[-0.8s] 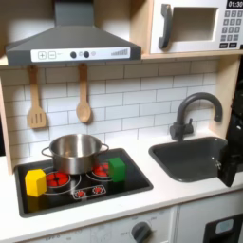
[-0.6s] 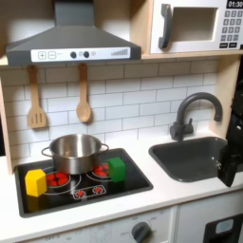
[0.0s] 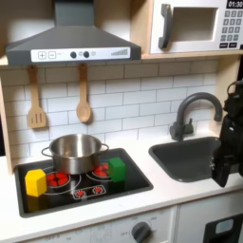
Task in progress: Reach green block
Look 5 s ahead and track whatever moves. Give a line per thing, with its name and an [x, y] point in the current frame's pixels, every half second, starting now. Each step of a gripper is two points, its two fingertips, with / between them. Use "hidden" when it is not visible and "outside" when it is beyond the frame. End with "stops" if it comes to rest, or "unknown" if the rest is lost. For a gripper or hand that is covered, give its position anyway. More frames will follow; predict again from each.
gripper: [222, 186]/outside [205, 175]/[226, 168] [181, 163]/[200, 156] [155, 154]/[173, 149] [134, 155]/[152, 150] [117, 157]/[135, 152] [108, 161]/[126, 156] [108, 167]/[126, 162] [108, 171]/[126, 166] [107, 178]/[126, 173] [107, 181]/[125, 176]

